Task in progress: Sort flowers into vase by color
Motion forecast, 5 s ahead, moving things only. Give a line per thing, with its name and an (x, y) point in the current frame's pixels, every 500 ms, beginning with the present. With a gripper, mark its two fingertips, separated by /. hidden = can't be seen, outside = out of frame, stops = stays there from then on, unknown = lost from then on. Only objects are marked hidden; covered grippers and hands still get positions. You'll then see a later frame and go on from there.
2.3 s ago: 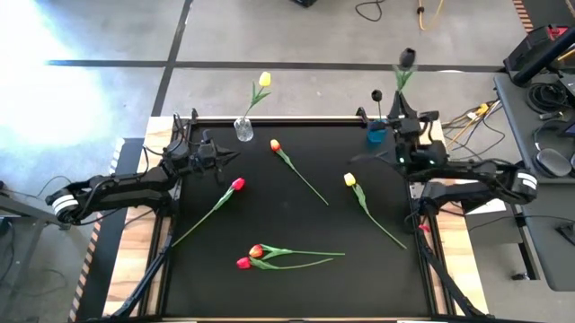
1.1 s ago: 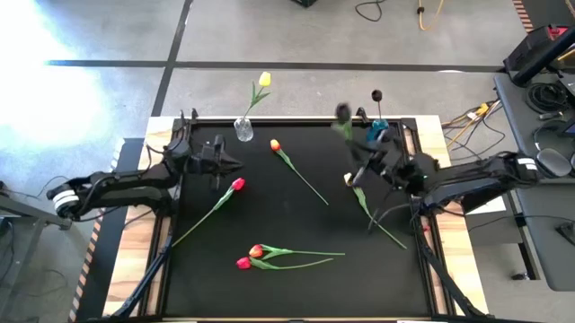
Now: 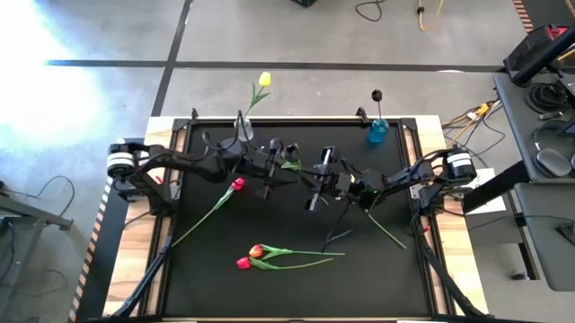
black tulip with green leaves: (296, 164) (298, 157) (300, 140) (301, 148) (302, 156) stops
right gripper: (299, 170)/(300, 168) (300, 167)/(301, 164) (301, 157)/(302, 155) (305, 156)/(306, 153) (308, 154)/(309, 151) (309, 153)/(310, 150) (306, 153)/(307, 150) (302, 154)/(303, 151) (301, 157)/(302, 151) (299, 160)/(301, 152) (304, 157)/(305, 153)

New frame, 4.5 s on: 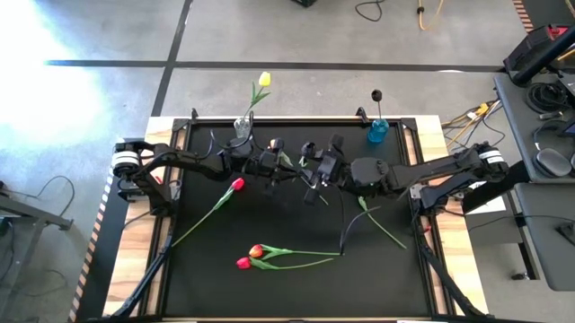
black tulip with green leaves: (304, 161) (301, 158) (301, 158) (301, 158) (301, 158) (300, 157) (299, 157) (302, 157) (323, 153) (359, 140) (386, 126)
left gripper: (302, 171)/(302, 174) (302, 171)/(302, 174) (302, 171)/(302, 174) (302, 171)/(302, 174) (302, 171)/(302, 174) (302, 171)/(302, 174) (302, 171)/(302, 174) (302, 170)/(302, 173) (301, 165)/(301, 172) (291, 160)/(290, 171) (271, 157)/(270, 169)
right gripper: (299, 160)/(301, 152) (304, 157)/(305, 153) (307, 158)/(308, 155) (307, 158)/(308, 156) (306, 159)/(307, 156) (306, 155)/(307, 152) (301, 160)/(303, 150) (300, 164)/(302, 153) (319, 154)/(320, 151) (353, 140)/(355, 138) (380, 125)/(382, 124)

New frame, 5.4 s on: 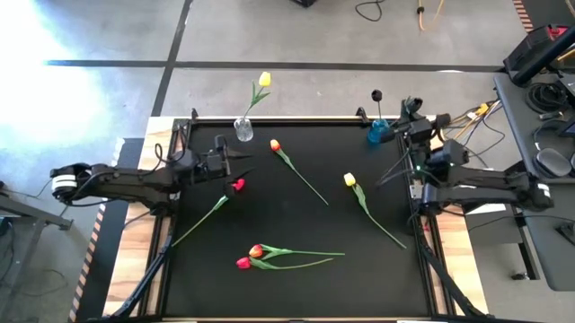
black tulip with green leaves: (407, 114) (405, 109) (404, 103) (402, 99) (402, 98) (401, 97) (395, 100) (393, 102) (390, 108) stops
black flower with thin dark stem: (378, 108) (378, 108) (378, 108) (378, 108) (378, 108) (378, 108) (378, 108) (378, 108) (378, 108) (374, 108) (367, 112)
right gripper: (402, 113)/(404, 112) (400, 108)/(403, 107) (398, 102)/(401, 102) (397, 98)/(400, 98) (397, 97)/(400, 97) (396, 96)/(399, 96) (390, 98)/(393, 98) (388, 99)/(391, 99) (384, 103)/(387, 103) (380, 104)/(386, 101) (375, 100)/(390, 94)

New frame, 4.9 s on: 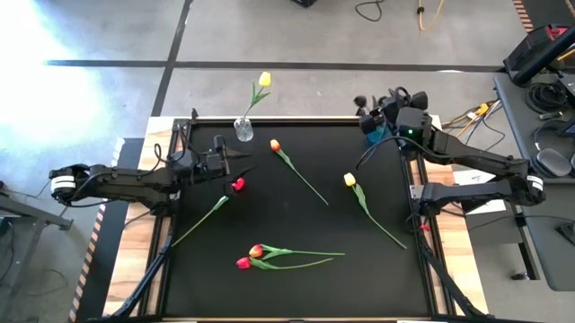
left gripper: (253, 154)/(254, 167) (254, 154)/(255, 167) (255, 157)/(258, 169) (256, 159)/(258, 170) (244, 175)/(243, 185) (240, 183)/(238, 193) (248, 181)/(245, 192) (255, 178)/(253, 190) stops
right gripper: (375, 101)/(389, 94) (375, 97)/(394, 92) (367, 131)/(385, 123) (347, 170)/(359, 167) (332, 190)/(340, 181) (321, 199)/(326, 187) (314, 194)/(320, 183) (308, 189)/(313, 178) (290, 174)/(297, 164) (285, 164)/(290, 158) (287, 163)/(290, 160)

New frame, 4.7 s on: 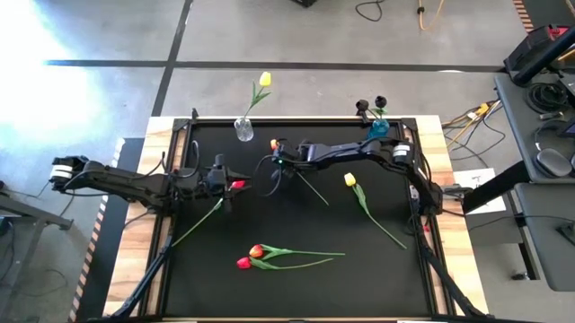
orange tulip: (295, 170) (293, 169) (286, 160) (277, 176) (274, 186) (273, 188) (273, 188) (272, 183) (269, 175) (267, 166) (245, 134)
left gripper: (253, 177)/(252, 187) (252, 176)/(251, 185) (246, 176)/(246, 185) (255, 183)/(255, 192) (269, 187)/(269, 198) (273, 189)/(272, 198) (274, 191)/(274, 196) (273, 186)/(273, 189) (270, 177)/(270, 180) (268, 168)/(268, 170) (248, 137)/(249, 140)
right gripper: (287, 162)/(290, 159) (286, 162)/(288, 159) (282, 159)/(283, 157) (276, 178)/(277, 175) (274, 188)/(275, 185) (274, 191)/(274, 188) (275, 191)/(275, 188) (277, 190)/(278, 185) (280, 189)/(282, 180) (284, 188)/(287, 175) (291, 190)/(293, 183)

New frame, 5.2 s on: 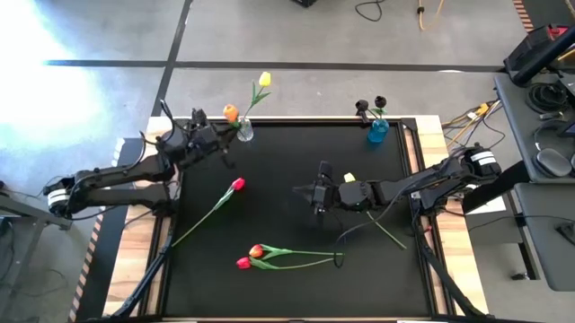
orange tulip: (235, 123) (233, 110) (232, 100) (235, 99) (236, 100) (237, 105) (241, 112) stops
left gripper: (240, 126)/(241, 128) (238, 114)/(239, 116) (236, 104)/(237, 106) (239, 103)/(239, 105) (236, 102)/(241, 105) (230, 104)/(240, 111) (234, 128)/(240, 139) (239, 148)/(242, 160) (242, 155)/(243, 168) stops
right gripper: (293, 191)/(293, 188) (294, 191)/(294, 187) (296, 190)/(296, 187) (296, 190)/(296, 187) (296, 190)/(296, 187) (296, 190)/(296, 187) (296, 193)/(296, 187) (295, 214)/(296, 203) (289, 240)/(290, 225) (274, 253)/(276, 240) (262, 264)/(265, 252)

